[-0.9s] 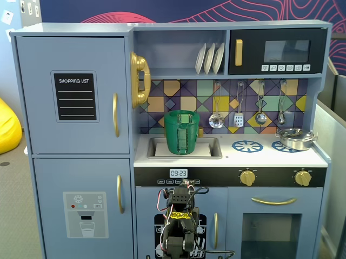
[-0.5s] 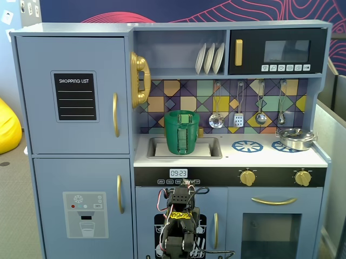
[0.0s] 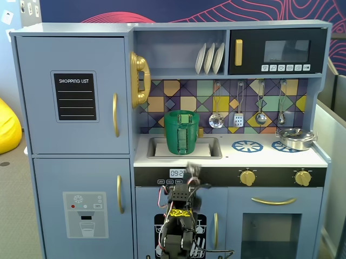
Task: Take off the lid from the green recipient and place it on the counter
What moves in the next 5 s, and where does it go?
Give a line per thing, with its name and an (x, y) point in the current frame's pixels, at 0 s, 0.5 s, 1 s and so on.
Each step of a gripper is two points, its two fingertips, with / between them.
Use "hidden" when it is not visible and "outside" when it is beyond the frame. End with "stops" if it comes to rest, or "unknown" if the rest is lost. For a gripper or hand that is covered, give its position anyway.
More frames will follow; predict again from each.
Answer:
green round lid: (182, 117) (182, 117) (182, 117) (182, 117) (182, 117) (183, 117) (192, 111) (230, 115) (242, 128) (246, 143) (248, 149)
black robot gripper: (191, 193)/(194, 193) (178, 135)/(189, 135) (169, 125)/(190, 125) (167, 119)/(191, 120) (172, 117)/(190, 118) (179, 117)/(190, 117) (188, 113)/(199, 113) (223, 116)/(233, 117) (234, 128)/(244, 130) (237, 142)/(248, 144) (236, 147)/(252, 150)

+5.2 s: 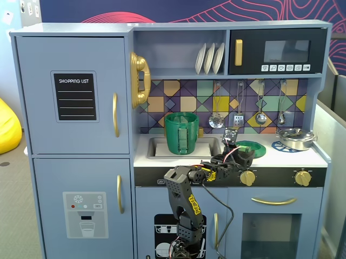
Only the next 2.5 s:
black robot gripper: (234, 147)/(254, 151) (227, 147)/(247, 152) (204, 177)/(212, 179) (194, 188)/(200, 189) (189, 194)/(193, 195) (183, 201)/(186, 201)

